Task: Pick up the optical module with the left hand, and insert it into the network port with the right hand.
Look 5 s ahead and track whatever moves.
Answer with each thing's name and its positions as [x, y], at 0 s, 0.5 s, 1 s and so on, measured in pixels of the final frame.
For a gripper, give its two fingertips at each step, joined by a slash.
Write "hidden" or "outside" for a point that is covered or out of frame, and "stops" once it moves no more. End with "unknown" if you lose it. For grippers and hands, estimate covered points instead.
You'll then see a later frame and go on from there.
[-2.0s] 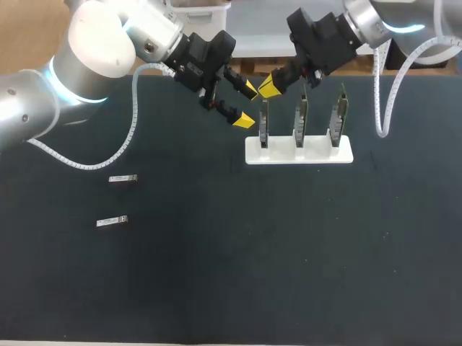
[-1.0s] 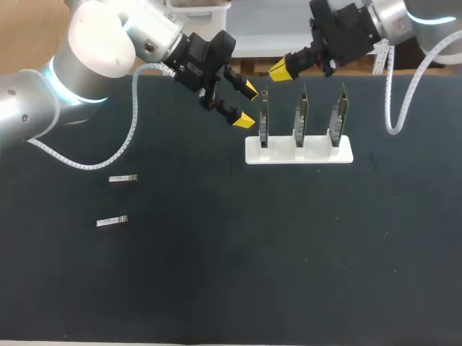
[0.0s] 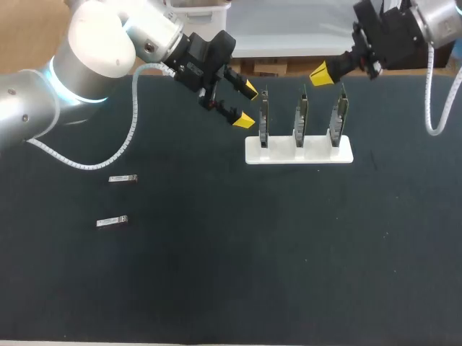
robot's left gripper: [255, 97]/[251, 123] [255, 97]/[251, 123] [255, 97]/[251, 123] [255, 97]/[251, 123] [255, 97]/[251, 123] [255, 97]/[251, 123] [232, 96]/[226, 124] [167, 110]/[161, 140] [137, 143]/[130, 177] [116, 158]/[110, 192] [115, 164]/[112, 197]
robot's right gripper: [312, 80]/[312, 80] [317, 87]/[317, 87] [316, 87]/[316, 87] [317, 86]/[317, 86] [318, 93]/[315, 80] [320, 99]/[314, 75] stops

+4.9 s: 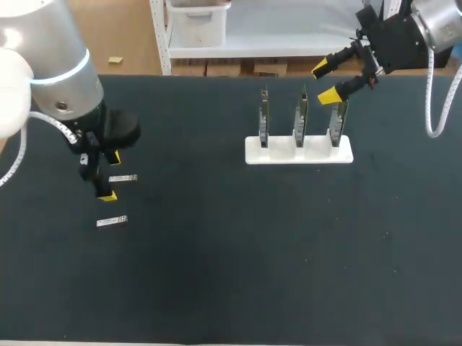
silver optical module: [123, 178] [123, 178] [123, 178] [123, 178] [123, 178] [123, 178] [124, 181] [131, 142] [138, 91] [176, 30] [244, 5]
robot's left gripper: [114, 164]/[110, 197] [116, 164]/[115, 196] [110, 167]/[111, 199] [113, 168]/[111, 199] [115, 170]/[112, 200] [116, 172]/[112, 202] [115, 180]/[114, 193] [119, 179]/[118, 183] [127, 120]/[129, 124] [167, 33]/[169, 36] [245, 13]/[247, 16]

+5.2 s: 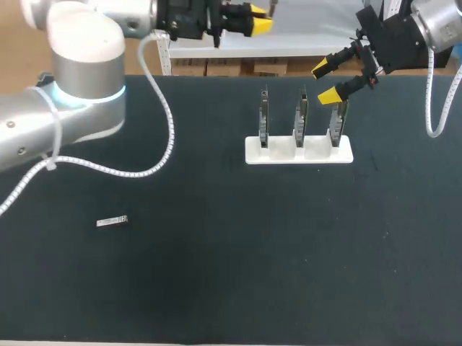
silver optical module: [273, 6] [292, 20] [303, 33] [308, 45] [311, 53] [314, 59] [312, 64] [311, 66] [310, 69] stops
robot's left gripper: [269, 20]/[270, 24] [293, 37]/[293, 41] [303, 45]/[304, 49] [307, 57]/[307, 61] [310, 65]/[310, 69] [315, 70]/[315, 74] [311, 75]/[311, 79] [310, 77]/[310, 81] [309, 80]/[309, 84] stops

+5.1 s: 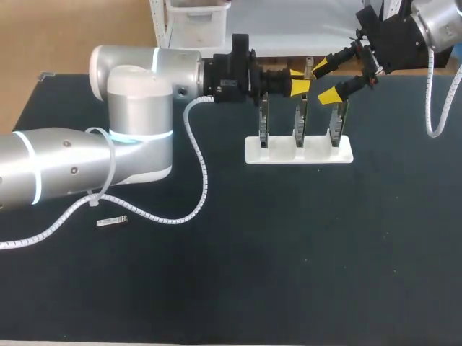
robot's left gripper: [308, 81]/[308, 84] [308, 81]/[308, 84] [308, 81]/[308, 84] [308, 81]/[308, 84] [308, 81]/[308, 84] [308, 81]/[308, 84] [308, 80]/[308, 84] [307, 75]/[310, 89] [295, 77]/[301, 101] [289, 81]/[292, 107] [292, 87]/[293, 112]
robot's right gripper: [320, 99]/[314, 75] [319, 96]/[313, 72] [316, 81]/[310, 55] [313, 76]/[306, 50] [310, 76]/[303, 51] [308, 71]/[303, 56] [306, 65]/[305, 61] stops

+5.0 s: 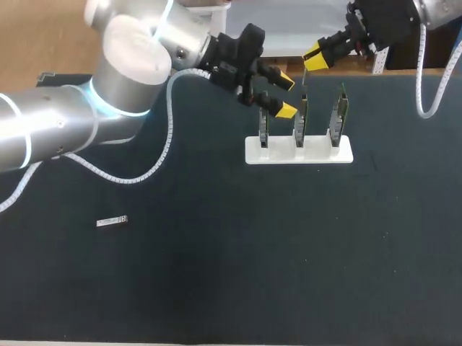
silver optical module: [306, 71] [306, 71] [306, 72] [307, 72] [307, 72] [307, 73] [307, 76] [306, 80] stops
robot's right gripper: [306, 65]/[305, 61] [306, 65]/[305, 61] [307, 65]/[306, 61] [307, 65]/[306, 61] [308, 65]/[307, 61] [308, 66]/[307, 62] [307, 69]/[306, 65] [307, 73]/[305, 69] stops

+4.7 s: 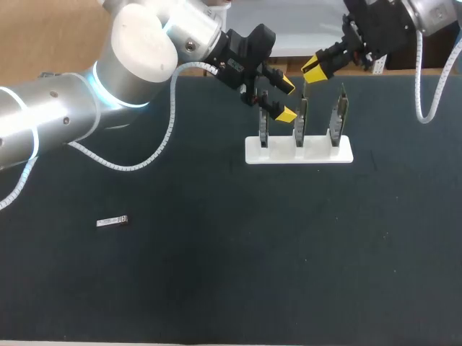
robot's right gripper: [305, 77]/[304, 73] [305, 75]/[304, 70] [304, 77]/[303, 73] [304, 79]/[303, 75] [304, 81]/[303, 77] [303, 83]/[302, 79] [307, 80]/[302, 60] [308, 65]/[303, 49] [303, 62]/[303, 62] [304, 67]/[304, 67] [303, 75]/[303, 74]

